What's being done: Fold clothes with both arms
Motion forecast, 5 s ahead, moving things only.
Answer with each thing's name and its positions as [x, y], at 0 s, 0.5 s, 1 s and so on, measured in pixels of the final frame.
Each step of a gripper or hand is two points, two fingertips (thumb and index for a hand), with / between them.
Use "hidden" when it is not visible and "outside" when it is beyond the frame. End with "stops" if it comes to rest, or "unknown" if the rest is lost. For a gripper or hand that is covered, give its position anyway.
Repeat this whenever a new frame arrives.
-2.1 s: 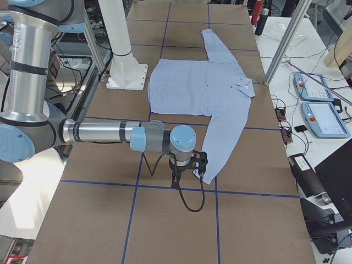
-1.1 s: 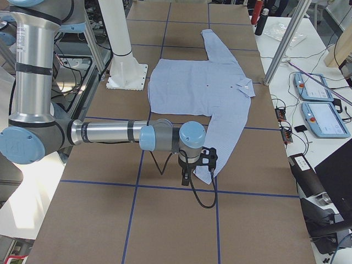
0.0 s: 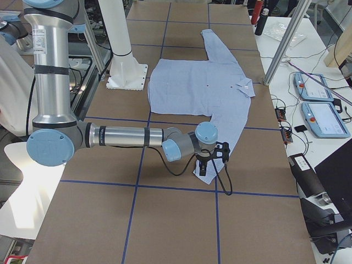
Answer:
robot's right gripper: [203, 155]/[202, 172] [202, 161]/[201, 178] [200, 162]/[198, 178] [199, 165]/[197, 178] [198, 166]/[197, 177] [197, 168]/[197, 176] [198, 168]/[197, 176] [200, 168]/[199, 177] [199, 171]/[198, 179] stops

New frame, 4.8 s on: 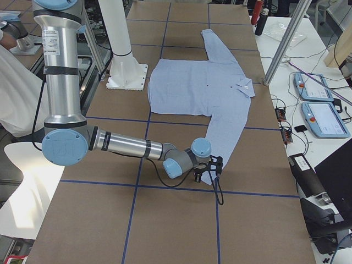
light blue shirt: [207, 95] [207, 95] [207, 95] [207, 94] [207, 94] [206, 93] [205, 90] [203, 87] [201, 85] stops
robot's right gripper: [200, 171]/[198, 179] [199, 172]/[198, 180] [200, 172]/[199, 179] [199, 172]/[199, 177] [200, 172]/[200, 172] [205, 151]/[205, 151] [220, 112]/[220, 112] [223, 73]/[223, 73] [223, 56]/[223, 56] [220, 54]/[220, 54] [213, 62]/[213, 62]

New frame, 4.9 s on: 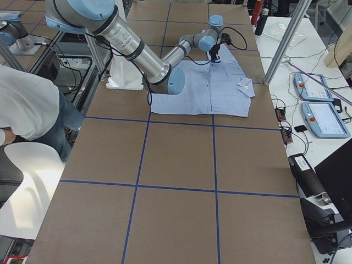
human hand on the right: outside outside outside outside [46, 78]/[51, 79] [44, 74]/[50, 74] [42, 70]/[49, 70] outside outside outside outside
robot's left gripper: outside outside outside [209, 4]/[209, 8] [205, 17]/[207, 20] [204, 26]/[206, 29] [205, 28]/[207, 30] stops
robot's right gripper: [213, 62]/[213, 62] [209, 57]/[211, 59] [207, 51]/[212, 58] [208, 50]/[211, 58] [209, 55]/[211, 63] [209, 59]/[211, 67] stops

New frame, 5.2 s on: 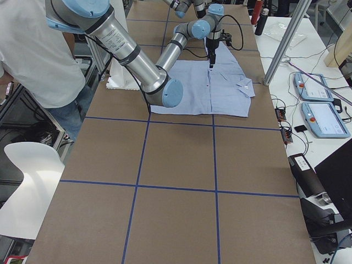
human hand on the right: outside [24, 64]/[19, 65] [16, 65]/[11, 66] [7, 66]/[1, 67] [18, 59]/[13, 61] [30, 52]/[26, 54] [41, 44]/[38, 48] [42, 45]/[38, 48] [43, 46]/[38, 48] [41, 43]/[36, 46] [38, 41]/[34, 44]
robot's left gripper: [206, 31]/[206, 31] [206, 31]/[206, 31] [207, 31]/[207, 31] [214, 29]/[214, 29] [220, 31]/[220, 31] [222, 38]/[222, 38] [223, 42]/[223, 42] [217, 49]/[217, 49] [212, 65]/[212, 65] [199, 82]/[199, 83] [194, 86]/[197, 87]
robot's right gripper: [209, 59]/[211, 68] [209, 60]/[211, 68] [209, 61]/[210, 70] [209, 73]/[211, 83] [207, 88]/[210, 99] [208, 94]/[210, 106] [208, 96]/[210, 108] [208, 96]/[210, 108] [208, 96]/[210, 108] [208, 95]/[210, 107] [206, 92]/[208, 105]

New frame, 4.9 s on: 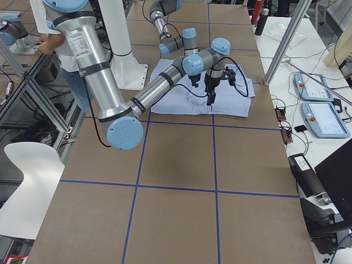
human hand on the right: [39, 40]/[35, 43] [36, 47]/[33, 51] [35, 51]/[33, 55] [37, 50]/[34, 54] [39, 49]/[36, 53] [40, 46]/[36, 50] [40, 43]/[36, 47] [39, 41]/[36, 45] [38, 44]/[34, 47] [35, 51]/[32, 54] [33, 54]/[29, 57]
robot's left gripper: [194, 87]/[197, 88] [193, 75]/[197, 78] [195, 52]/[198, 56] [195, 45]/[197, 49] [195, 45]/[197, 49] [195, 45]/[197, 49] [195, 45]/[197, 49] [196, 45]/[198, 49] [196, 44]/[199, 48] [188, 46]/[190, 51] [172, 54]/[175, 59]
robot's right gripper: [207, 93]/[209, 105] [201, 89]/[201, 102] [183, 99]/[182, 111] [167, 103]/[166, 114] [159, 102]/[157, 113] [155, 103]/[153, 113] [152, 107]/[150, 116] [151, 111]/[150, 114] [151, 110]/[151, 111] [152, 104]/[152, 104] [154, 99]/[154, 99]

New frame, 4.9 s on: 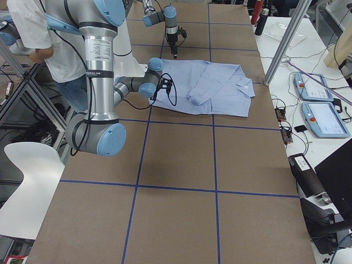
light blue shirt: [200, 87] [200, 87] [200, 87] [200, 87] [200, 87] [200, 87] [200, 87] [200, 87] [200, 87] [197, 84] [195, 81]
human hand on the right: [33, 54]/[30, 57] [33, 55]/[29, 57] [34, 55]/[31, 57] [40, 48]/[37, 51] [46, 39]/[42, 43] [42, 35]/[38, 39] [38, 31]/[34, 35] [34, 43]/[30, 44] [31, 56]/[26, 54] stops
robot's left gripper: [173, 54]/[175, 59] [168, 56]/[170, 61] [166, 57]/[168, 61] [165, 59]/[166, 62] [164, 58]/[166, 61] [164, 58]/[165, 61] [163, 58]/[164, 61] [163, 59]/[164, 61] [163, 59]/[163, 59] [162, 56]/[162, 56] [156, 48]/[156, 48]
robot's right gripper: [154, 99]/[154, 99] [155, 98]/[155, 98] [156, 97]/[156, 97] [156, 97]/[156, 97] [156, 97]/[156, 97] [157, 97]/[156, 98] [157, 97]/[157, 98] [157, 98]/[157, 98] [157, 98]/[157, 98] [158, 95]/[158, 96] [149, 86]/[149, 86]

